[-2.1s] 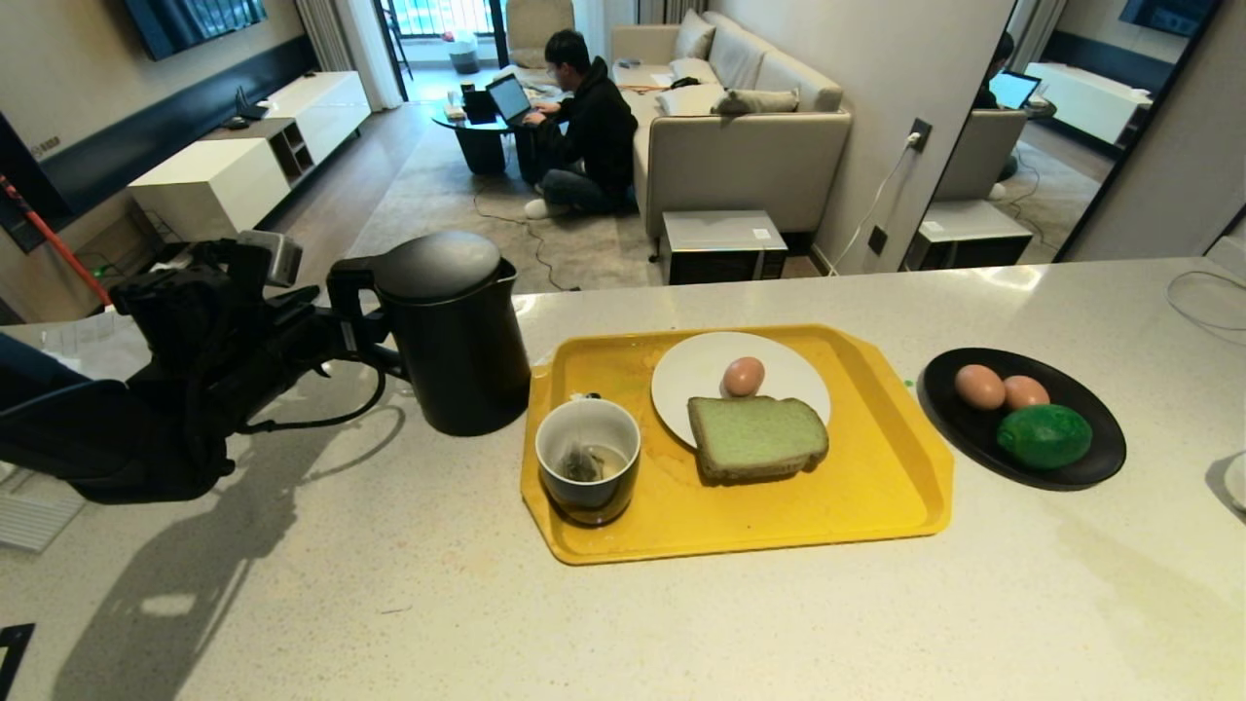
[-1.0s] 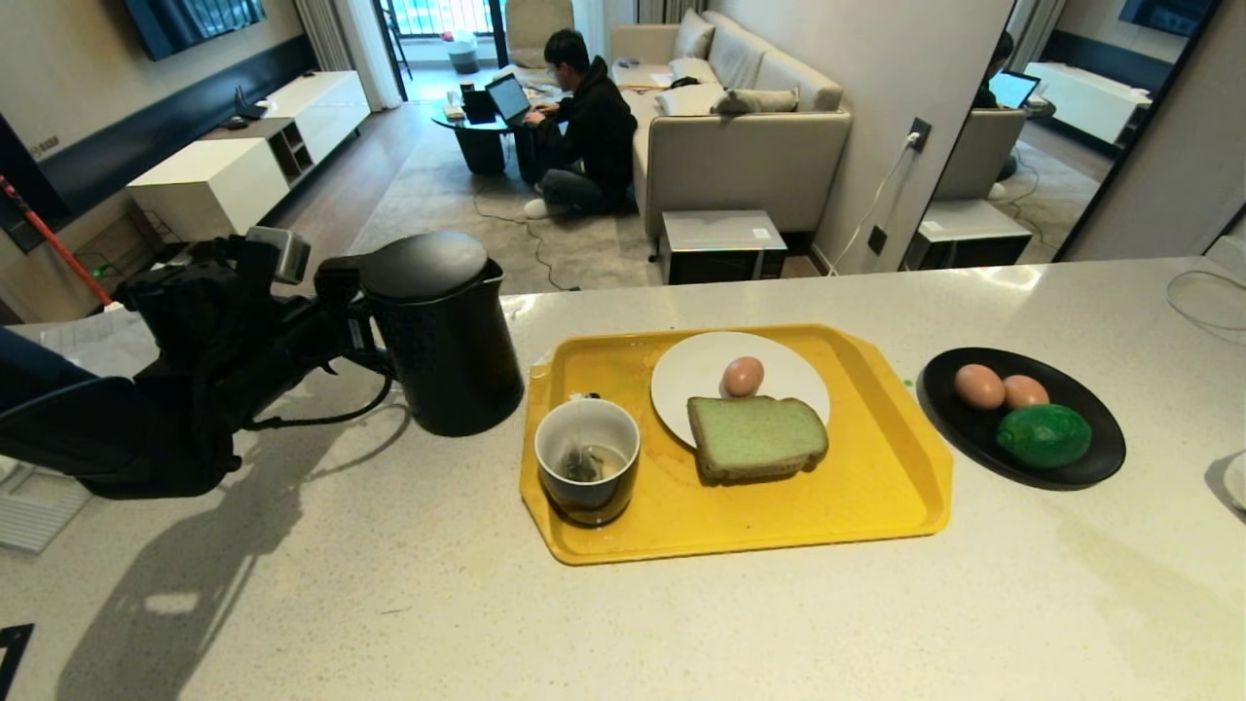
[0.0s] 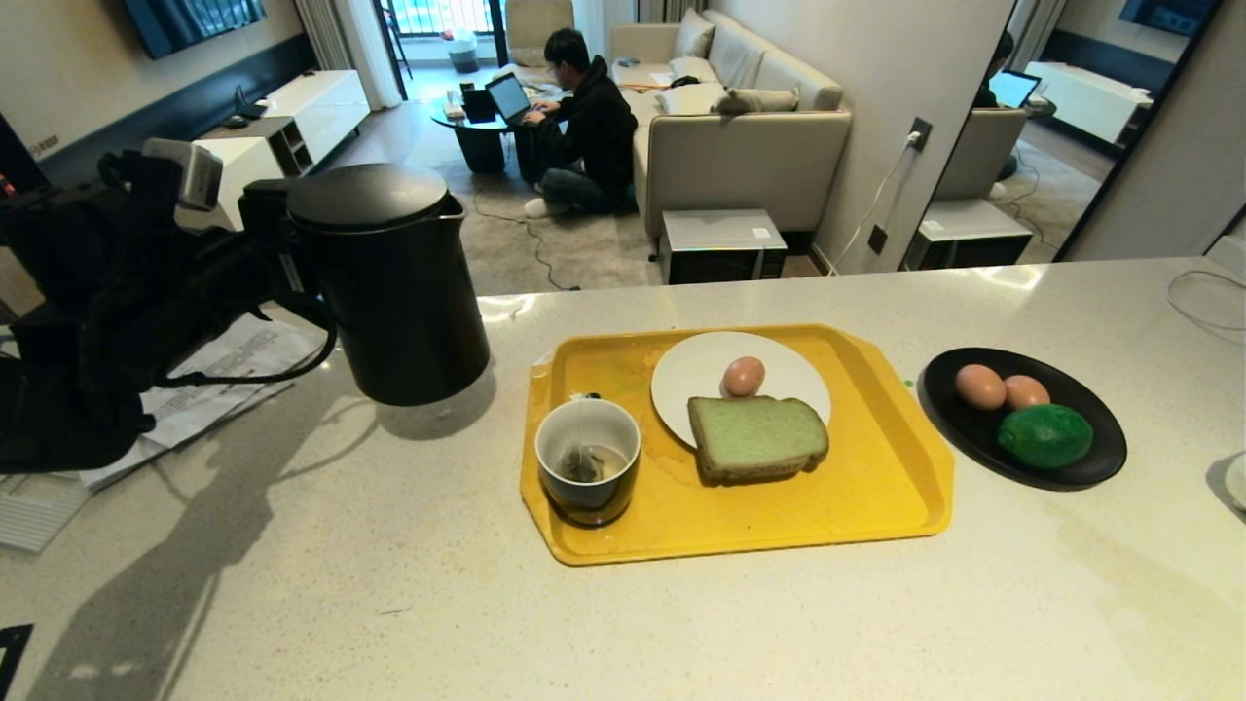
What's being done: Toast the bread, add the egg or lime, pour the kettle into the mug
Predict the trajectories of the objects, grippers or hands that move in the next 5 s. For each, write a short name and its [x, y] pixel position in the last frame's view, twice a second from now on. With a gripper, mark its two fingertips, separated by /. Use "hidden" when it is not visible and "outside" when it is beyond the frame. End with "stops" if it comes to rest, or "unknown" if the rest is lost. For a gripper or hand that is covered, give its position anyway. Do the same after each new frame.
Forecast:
black electric kettle: [384, 280] [364, 241] [366, 226] [389, 262] [382, 284] [405, 299] [404, 315] [396, 330] [389, 347] stops
robot's left gripper: [298, 228]/[319, 231] [269, 174]/[293, 178] [269, 158]/[294, 165] [310, 190]/[332, 200] [305, 189]/[328, 204] [336, 190]/[358, 208] [352, 202]/[372, 224] [352, 196]/[370, 220] [356, 204]/[372, 230] [363, 195]/[378, 223] [369, 194]/[382, 223]

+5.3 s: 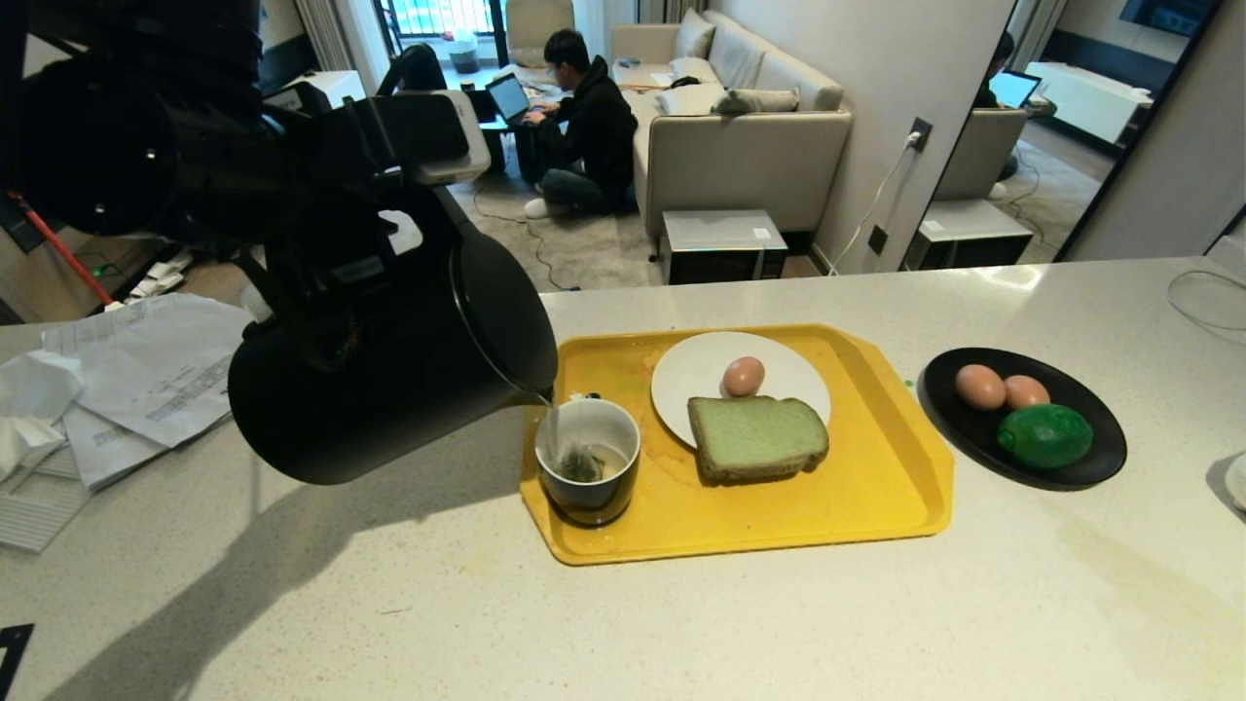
black electric kettle: [391, 343] [397, 339] [404, 337] [413, 333] [414, 332] [409, 333] [372, 338] [375, 337] [407, 331] [429, 348] [431, 364]
robot's left gripper: [377, 196]/[390, 225] [385, 190]/[397, 220] [395, 192]/[406, 221] [398, 191]/[410, 219] [384, 184]/[399, 213] [362, 195]/[381, 222] [287, 232]/[308, 253] [276, 225]/[301, 240] [313, 226]/[337, 237] [338, 255]/[361, 265] [341, 287]/[363, 295]

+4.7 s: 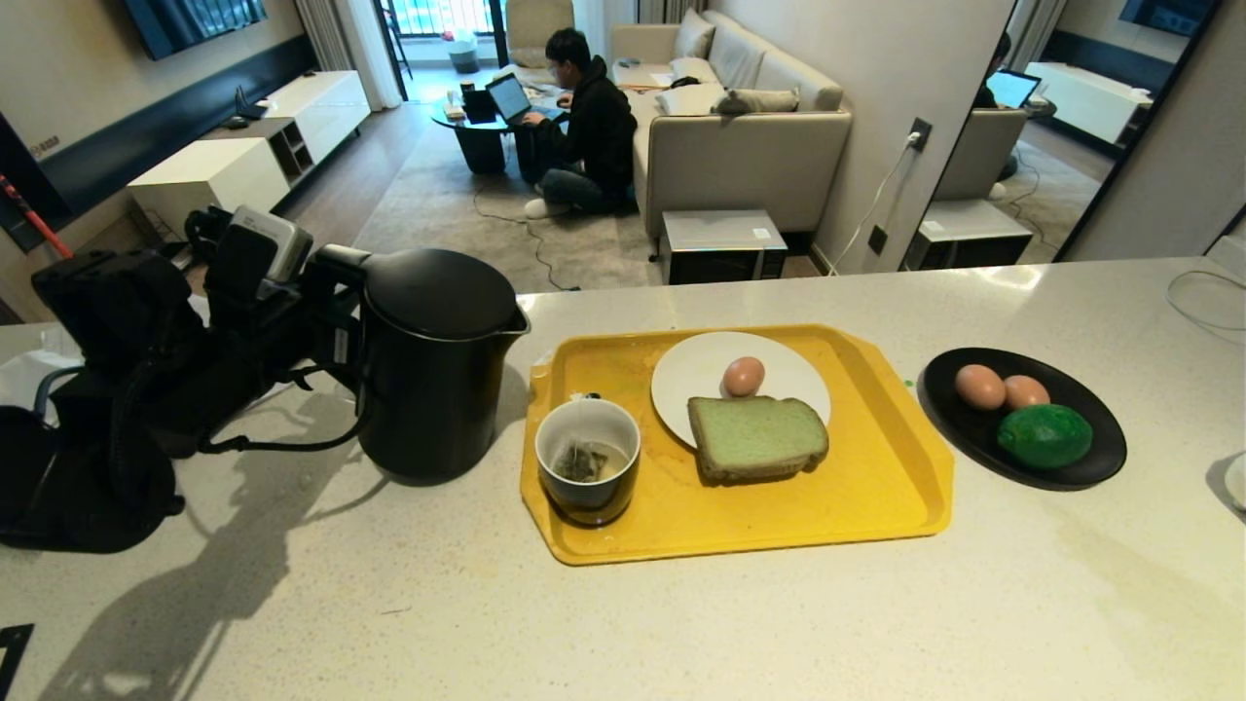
robot's left gripper: [341, 275]/[363, 284] [336, 285]/[358, 293] [327, 284]/[349, 291] [308, 279]/[359, 296] [267, 300]/[354, 326] [234, 323]/[334, 353] [213, 292]/[225, 295] [86, 214]/[90, 216] outside stops

